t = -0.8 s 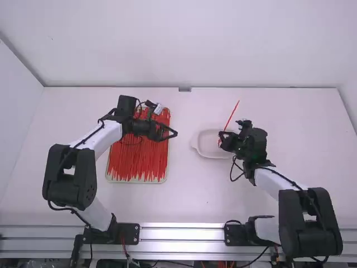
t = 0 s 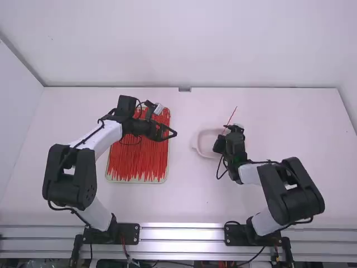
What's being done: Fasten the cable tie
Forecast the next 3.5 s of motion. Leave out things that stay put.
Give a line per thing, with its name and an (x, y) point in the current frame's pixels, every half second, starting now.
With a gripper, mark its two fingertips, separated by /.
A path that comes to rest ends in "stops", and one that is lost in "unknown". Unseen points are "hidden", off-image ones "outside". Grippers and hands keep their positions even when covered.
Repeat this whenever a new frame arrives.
red cable tie: (225, 130) (224, 135) (223, 141) (222, 145) stops
robot's left gripper: (167, 130)/(177, 134) (162, 133)/(174, 136) (143, 131)/(161, 135) (134, 126)/(153, 129) (120, 126)/(137, 128) (111, 129)/(120, 129) (117, 149)/(118, 149) (118, 157)/(118, 157)
robot's right gripper: (219, 135)/(222, 136) (211, 138)/(231, 143) (218, 139)/(239, 145) (221, 138)/(241, 142) (239, 153)/(254, 155) (250, 156)/(258, 156) (256, 153)/(258, 153) (257, 153)/(257, 153)

